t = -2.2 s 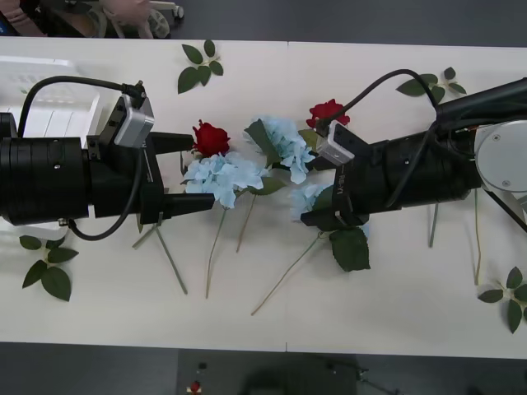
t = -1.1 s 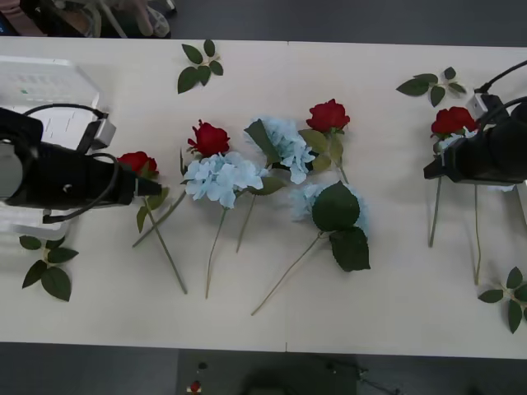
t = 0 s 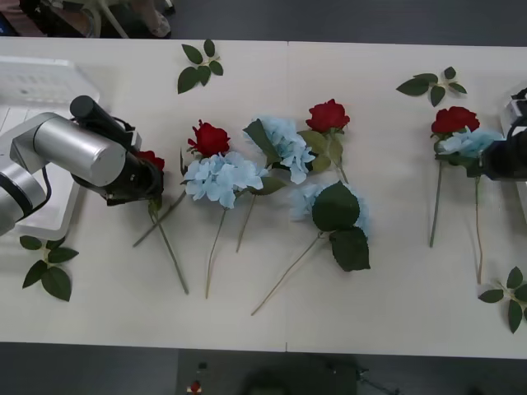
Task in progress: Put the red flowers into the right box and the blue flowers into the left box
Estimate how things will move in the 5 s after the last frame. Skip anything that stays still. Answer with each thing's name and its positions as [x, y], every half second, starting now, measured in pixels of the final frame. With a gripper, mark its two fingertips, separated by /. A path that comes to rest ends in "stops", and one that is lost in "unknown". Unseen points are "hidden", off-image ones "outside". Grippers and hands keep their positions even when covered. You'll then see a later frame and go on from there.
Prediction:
red rose: [156, 207] [195, 102] [236, 38] [278, 34] [320, 30] [329, 29] [329, 29] [329, 29] [323, 26] [317, 24] [314, 23]
robot's left gripper: [155, 192]/[144, 193] [139, 143]/[138, 143] outside outside outside stops
robot's right gripper: [475, 172]/[525, 173] [475, 188]/[522, 182] [451, 195]/[495, 190] [464, 194]/[479, 193] [457, 192]/[481, 190] [436, 188]/[477, 180] [449, 154]/[476, 145] [378, 120]/[399, 108] [312, 76]/[342, 64] [282, 74]/[301, 66] [292, 71]/[293, 71]

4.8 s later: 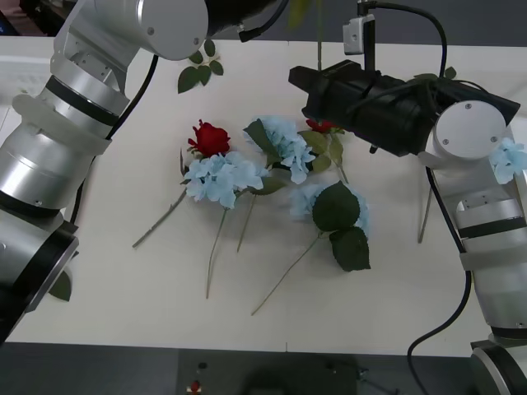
red rose: [191, 171] [191, 171] [191, 171] [191, 171] [191, 171] [191, 171] [191, 171] [189, 170] [176, 82] [195, 27] [266, 22]
robot's left gripper: outside outside outside [240, 44]/[199, 46] [167, 179]/[136, 160] [189, 202]/[165, 174] [182, 200]/[171, 187] [180, 190]/[180, 190] [163, 145]/[162, 145] outside outside
robot's right gripper: [292, 71]/[293, 70] [293, 72]/[293, 72] [306, 90]/[307, 89] [478, 126]/[478, 126] outside outside outside outside [493, 199]/outside [451, 195]/[484, 197] [443, 194]/[475, 196]

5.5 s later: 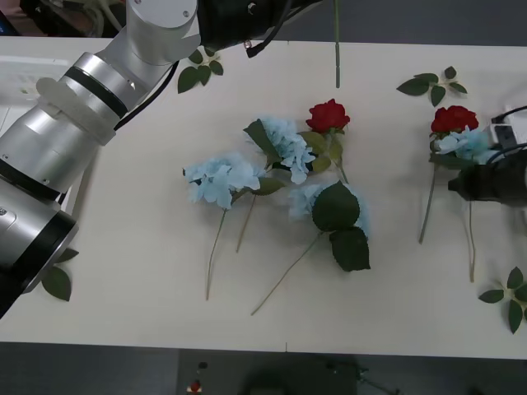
red rose: [337, 16] [337, 16] [337, 16] [337, 16] [329, 15] [322, 13] [334, 12] [338, 12] hidden hidden hidden
robot's left gripper: outside outside outside outside outside outside outside outside [220, 62]/[197, 77] [203, 252]/[177, 236] [251, 230]/[228, 218]
robot's right gripper: [453, 186]/[489, 187] [524, 159]/outside [405, 106]/[429, 100] [324, 71]/[350, 67] [275, 61]/[302, 62] [278, 48]/[279, 48] [293, 47]/[294, 48] [292, 57]/[292, 57] [426, 109]/[427, 109] outside outside

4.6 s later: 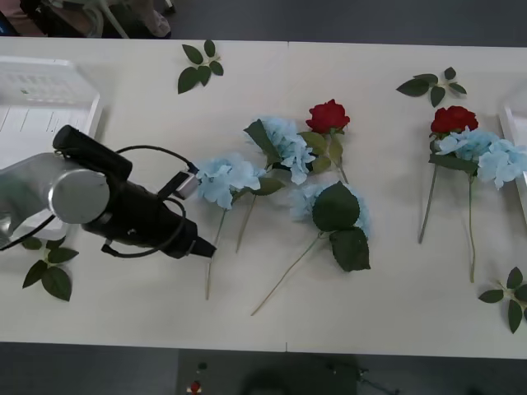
blue hydrangea: [228, 203] [236, 206] [234, 200] [32, 107] [12, 138] [23, 131] stops
blue hydrangea: [275, 165] [276, 165] [282, 168] [282, 168] [282, 168] [282, 168] [282, 168] [284, 168] [287, 168] [288, 167] [282, 161]
blue hydrangea: [478, 181] [478, 181] [478, 181] [478, 181] [478, 181] [477, 181] [476, 180] [442, 140] [400, 91] [363, 51] [348, 49]
robot's left gripper: [210, 252]/[182, 236] [250, 230]/[233, 221] [229, 216]/[229, 216] outside outside [82, 127]/[45, 110] [245, 175]/[214, 161] [288, 164]/[261, 145] [286, 185]/[272, 172] [280, 174]/[280, 174] [254, 143]/[254, 143]
robot's right gripper: outside outside outside outside [472, 207]/[504, 204] [448, 194]/[476, 195] [462, 198]/[462, 198] [488, 159]/[489, 159] [416, 88]/[416, 88] [324, 60]/[324, 60] [318, 60]/[318, 60]

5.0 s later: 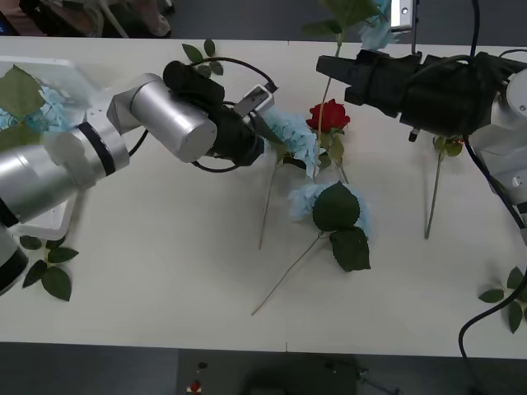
blue hydrangea: [348, 49] [353, 48] [353, 48] [343, 39] [338, 35] [223, 62] [108, 89] [17, 120] [19, 162] [21, 188] [21, 188]
robot's left gripper: [254, 143]/[254, 143] [222, 91]/[221, 91] [265, 117]/[239, 102] [323, 127]/[305, 114] [328, 121]/[328, 121] [306, 107]/[306, 107] [63, 127]/[63, 126] outside outside [84, 117]/[67, 94] [222, 148]/[198, 126]
robot's right gripper: [318, 60]/[318, 60] [324, 59]/[324, 59] [324, 56]/[325, 56] [314, 47]/[314, 47] [309, 43]/[310, 43] [298, 54]/[309, 53] [298, 67]/[314, 64] [401, 142]/[433, 153] [418, 129]/[448, 147] [423, 142]/[454, 153] [428, 153]/[431, 154]

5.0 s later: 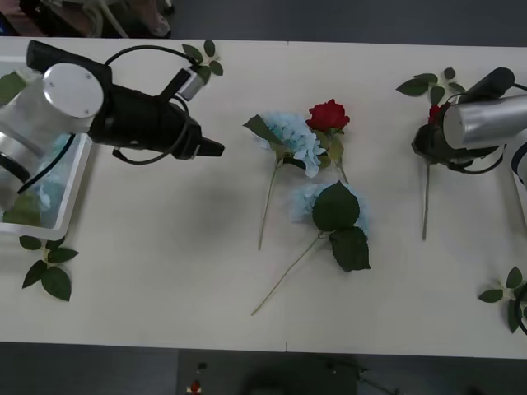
red rose: [331, 150] [331, 150] [331, 150] [331, 150] [331, 150] [331, 150] [331, 150] [331, 150] [334, 149] [342, 148] [372, 139]
red rose: [438, 158] [453, 141] hidden hidden hidden hidden hidden hidden hidden hidden hidden
blue hydrangea: [283, 161] [283, 161] [283, 161] [213, 130] [7, 78] [7, 144] [7, 144] [7, 144] [7, 144] [7, 144] hidden
blue hydrangea: [325, 232] [325, 232] [325, 232] [325, 232] [325, 232] [325, 232] [325, 232] [325, 232] [325, 232] [325, 232] [239, 185]
robot's left gripper: [222, 148]/[198, 126] [286, 168]/[258, 146] [292, 183]/[280, 169] [224, 132]/[224, 132] outside outside [73, 109]/[47, 89] [240, 195]/[214, 171] [318, 243]/[287, 214] [325, 252]/[311, 233] [267, 196]/[267, 196]
robot's right gripper: [428, 153]/[431, 154] [451, 136]/[452, 136] outside outside outside [510, 139]/outside [398, 145]/[430, 144] [317, 153]/[346, 157] [323, 144]/[350, 148] [341, 145]/[346, 145] [359, 137]/[359, 137]

